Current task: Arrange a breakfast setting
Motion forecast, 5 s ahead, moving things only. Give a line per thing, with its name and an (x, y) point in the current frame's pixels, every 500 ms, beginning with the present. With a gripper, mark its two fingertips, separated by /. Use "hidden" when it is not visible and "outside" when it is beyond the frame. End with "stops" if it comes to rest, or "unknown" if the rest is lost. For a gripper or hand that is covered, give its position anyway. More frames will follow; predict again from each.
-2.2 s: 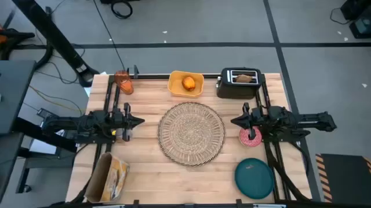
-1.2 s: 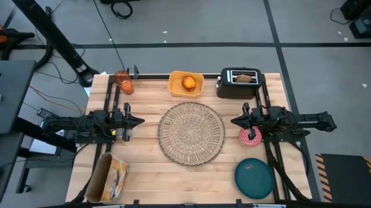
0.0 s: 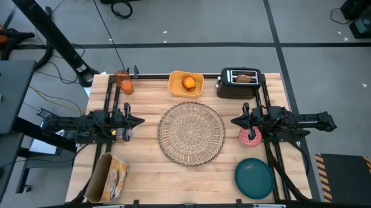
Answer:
robot's left gripper: (145, 121)/(145, 121) (142, 118)/(141, 118) (148, 108)/(149, 108) (164, 108)/(164, 109) (171, 111)/(171, 113) (168, 95)/(169, 97) (169, 88)/(172, 92) (155, 82)/(159, 87) (130, 80)/(136, 83) (124, 79)/(130, 82) (125, 82)/(131, 84)
robot's right gripper: (230, 121)/(230, 120) (230, 121)/(230, 120) (230, 121)/(230, 120) (230, 121)/(230, 120) (232, 114)/(232, 113) (227, 114)/(227, 113) (221, 113)/(221, 109) (218, 116)/(218, 111) stops

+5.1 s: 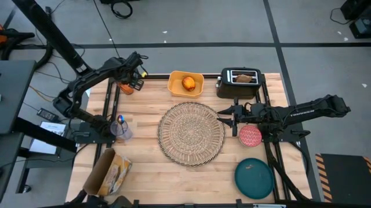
orange translucent cup: (123, 83) (119, 84) (119, 86) (142, 99) (165, 113) (184, 123) (187, 122) (193, 118) (203, 110) (206, 105) (206, 105)
robot's left gripper: (125, 81)/(131, 84) (125, 84)/(126, 84) (127, 86)/(128, 86) (151, 98)/(151, 98) (172, 123)/(172, 123) (179, 130)/(179, 131) (183, 129)/(183, 130) (185, 126)/(184, 130) (180, 122)/(179, 130) (184, 121)/(184, 129) (184, 121)/(184, 128)
robot's right gripper: (216, 118)/(217, 112) (216, 117)/(217, 112) (216, 116)/(217, 111) (213, 121)/(214, 111) (196, 128)/(197, 113) (189, 136)/(187, 121) (188, 134)/(187, 121) (189, 132)/(188, 120) (201, 117)/(206, 106) (202, 112)/(207, 102) (200, 114)/(206, 104)

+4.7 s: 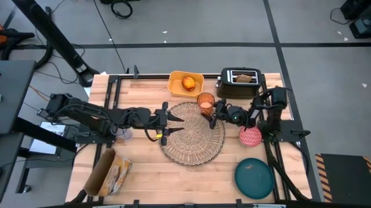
robot's left gripper: (184, 121)/(184, 128) (183, 121)/(183, 128) (183, 116)/(183, 123) (181, 117)/(182, 124) (179, 119)/(179, 126) (175, 122)/(176, 128) (176, 122)/(176, 128) (176, 126)/(177, 132) stops
robot's right gripper: (201, 113)/(206, 103) (201, 114)/(206, 104) (204, 116)/(209, 105) (203, 119)/(207, 107) (207, 121)/(212, 109) (221, 130)/(225, 119) (233, 142)/(239, 132) (236, 146)/(245, 137) (241, 147)/(245, 142) (243, 146)/(243, 145) (242, 146)/(242, 145)

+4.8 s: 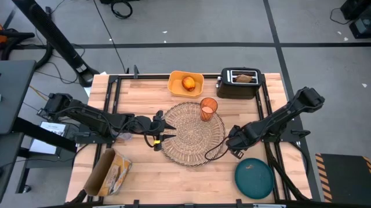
pink patterned bowl: (249, 135) (238, 141) (227, 147) (211, 142) (196, 135) (190, 131) stops
robot's left gripper: (176, 129)/(176, 136) (173, 128)/(173, 134) (171, 128)/(171, 135) (165, 123)/(164, 130) (163, 119)/(163, 125) (159, 117)/(159, 124) (158, 118)/(158, 124) (159, 117)/(159, 124) (159, 123)/(159, 130) (160, 133)/(159, 140) (161, 135)/(160, 142)
robot's right gripper: (243, 145)/(243, 145) (239, 150)/(239, 150) (231, 159)/(231, 158) (218, 160)/(218, 159) (201, 147)/(201, 146) (199, 137)/(198, 137) (200, 138)/(199, 136) (203, 139)/(199, 134) (215, 154)/(213, 147) (229, 175)/(234, 171) (234, 188)/(241, 185)

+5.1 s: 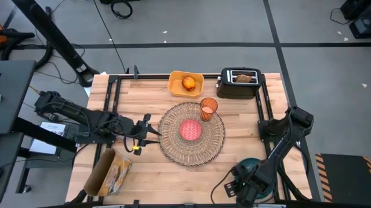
teal plate: (254, 179) (254, 179) (254, 179) (253, 173) (241, 165) (232, 159) (211, 164) (184, 166) (175, 163) (172, 160) (169, 157)
robot's left gripper: (162, 136)/(160, 142) (163, 136)/(161, 143) (162, 136)/(161, 143) (162, 136)/(160, 142) (157, 133)/(155, 140) (155, 128)/(154, 135) (155, 125)/(154, 132) (155, 125)/(154, 131) (154, 123)/(152, 130) stops
robot's right gripper: (235, 190)/(242, 188) (235, 188)/(242, 185) (232, 183)/(238, 180) (236, 178)/(236, 178) (229, 176)/(229, 176) (229, 175)/(229, 175) (218, 183)/(218, 183) (199, 178)/(199, 178) (182, 168)/(181, 168) (185, 167)/(183, 164) (186, 167)/(184, 164)

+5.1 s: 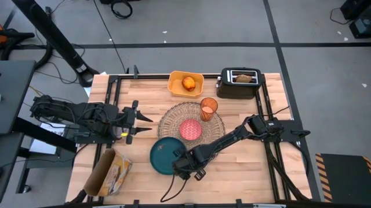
robot's left gripper: (153, 122)/(152, 129) (153, 122)/(152, 129) (152, 121)/(151, 128) (142, 116)/(141, 123) (125, 117)/(126, 123) (126, 126)/(127, 132) (115, 113)/(118, 118) (114, 112)/(118, 120) (117, 115)/(119, 123) (119, 117)/(121, 125) (121, 116)/(124, 124)
robot's right gripper: (187, 167)/(184, 164) (185, 165)/(185, 165) (185, 164)/(184, 162) (187, 165)/(184, 161) (187, 162)/(184, 157) (192, 160)/(190, 155) (200, 155)/(199, 149) (203, 156)/(202, 150) (198, 160)/(197, 153) (194, 162)/(193, 155) (194, 160)/(193, 154)

